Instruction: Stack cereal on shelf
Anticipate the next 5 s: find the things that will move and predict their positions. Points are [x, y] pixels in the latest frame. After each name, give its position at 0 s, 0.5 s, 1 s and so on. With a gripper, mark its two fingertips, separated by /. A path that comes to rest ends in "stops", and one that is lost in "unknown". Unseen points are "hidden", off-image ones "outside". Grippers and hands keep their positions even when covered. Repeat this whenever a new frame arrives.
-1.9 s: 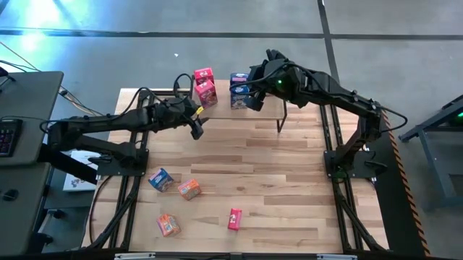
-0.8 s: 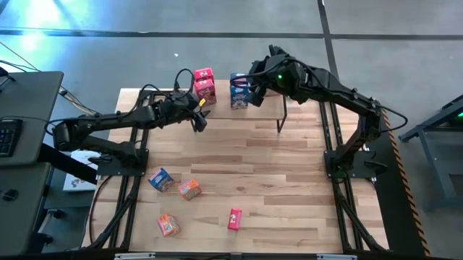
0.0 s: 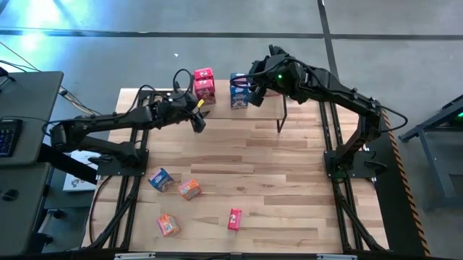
robot's left gripper: [203, 102]/[209, 111] [199, 109]/[205, 119] [191, 118]/[195, 128] [186, 123]/[190, 132] [177, 132]/[183, 141] [180, 147]/[186, 158] [182, 165]/[188, 176] [179, 175]/[186, 187] [180, 181]/[186, 193] [178, 183]/[184, 194] [180, 186]/[185, 196]
robot's right gripper: [246, 76]/[253, 64] [244, 84]/[249, 72] [241, 93]/[245, 80] [241, 94]/[245, 81] [241, 94]/[246, 81] [243, 97]/[248, 85] [244, 102]/[249, 91] [247, 106]/[251, 95] [248, 111]/[252, 100] [247, 117]/[250, 106] [247, 117]/[250, 106]

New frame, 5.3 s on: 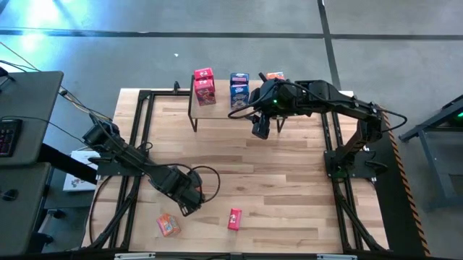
orange cereal box: hidden hidden hidden hidden [209, 177] [225, 173] [236, 164] [239, 157] [241, 153] [242, 151] [242, 149]
robot's left gripper: [182, 189]/[186, 197] [183, 188]/[187, 196] [185, 187]/[187, 195] [187, 180]/[190, 188] [196, 173]/[198, 181] [213, 169]/[215, 177] [222, 162]/[223, 171] [231, 157]/[231, 166] [235, 154]/[235, 164] [236, 150]/[237, 160] [236, 150]/[237, 160]
robot's right gripper: [247, 117]/[250, 106] [247, 117]/[250, 106] [250, 122]/[253, 111] [252, 126]/[255, 112] [253, 145]/[252, 129] [248, 157]/[246, 141] [241, 160]/[238, 144] [239, 161]/[236, 145] [240, 161]/[237, 146] [240, 158]/[238, 148] [240, 158]/[238, 149]

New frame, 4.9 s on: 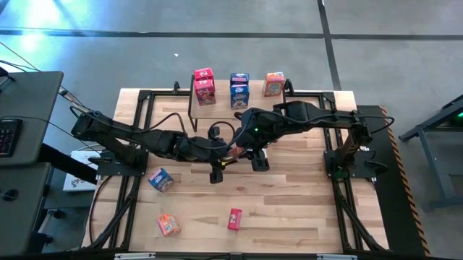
orange cereal box: [242, 149] [243, 149] [243, 148] [256, 133] [271, 114] [277, 103] [276, 102] [275, 103] [275, 103] [274, 101] [272, 99]
robot's left gripper: [236, 150]/[237, 160] [238, 150]/[239, 162] [239, 150]/[239, 163] [232, 141]/[233, 154] [226, 136]/[228, 149] [222, 125]/[225, 138] [212, 122]/[215, 133] [206, 125]/[207, 137] [201, 121]/[202, 133] stops
robot's right gripper: [240, 158]/[238, 149] [239, 158]/[237, 150] [241, 157]/[239, 149] [251, 144]/[250, 135] [270, 116]/[270, 107] [277, 104]/[277, 95] [275, 101]/[276, 93] [275, 102]/[275, 94] [280, 103]/[279, 95] [276, 100]/[275, 93] [276, 96]/[275, 89]

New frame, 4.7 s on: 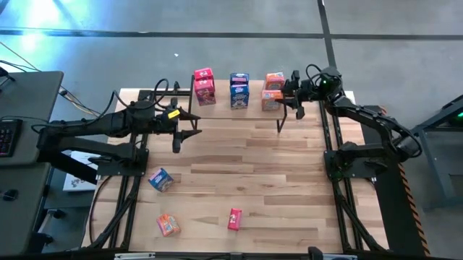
robot's right gripper: [275, 99]/[274, 92] [275, 97]/[275, 90] [275, 95]/[275, 88] [275, 95]/[275, 88] [275, 94]/[275, 88] [275, 93]/[276, 86] [277, 93]/[278, 85] [277, 94]/[279, 86] [277, 94]/[279, 86] [278, 95]/[280, 83] [283, 97]/[284, 84]

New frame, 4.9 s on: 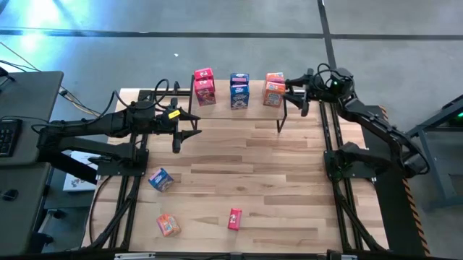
robot's left gripper: [201, 119]/[202, 130] [201, 119]/[202, 130] [201, 119]/[202, 130] [201, 119]/[202, 130] [201, 119]/[202, 130] [200, 120]/[202, 130] [200, 121]/[202, 129] [201, 127]/[202, 136] stops
robot's right gripper: [282, 95]/[285, 83] [280, 115]/[278, 101] [275, 139]/[270, 124] [273, 153]/[267, 137] [264, 158]/[257, 142] [255, 176]/[246, 161] [251, 198]/[239, 186] [248, 212]/[235, 201] [249, 220]/[235, 209] [245, 217]/[232, 205] [246, 215]/[233, 204]

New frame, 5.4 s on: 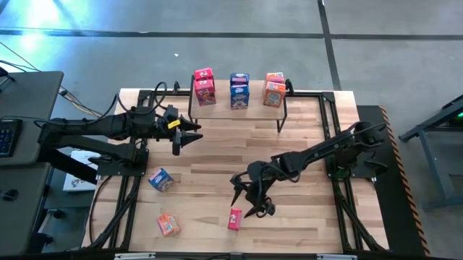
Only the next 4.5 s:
pink cereal box: [234, 219] [234, 219] [235, 219] [235, 220] [232, 218] [223, 205] [213, 181] [205, 148] [206, 127] [206, 105]
robot's left gripper: [201, 127]/[203, 136] [205, 130]/[207, 138] [206, 131]/[208, 139] [206, 131]/[208, 139] [206, 130]/[208, 138] [205, 128]/[207, 137] [199, 110]/[203, 119] [189, 91]/[195, 99] [187, 85]/[193, 93] [187, 85]/[193, 93]
robot's right gripper: [244, 216]/[231, 206] [244, 220]/[231, 210] [242, 220]/[230, 210] [241, 220]/[231, 211] [239, 218]/[232, 212] [226, 205]/[220, 197] [217, 181]/[213, 172] [209, 146]/[208, 137] [206, 123]/[207, 114] [209, 106]/[211, 98]

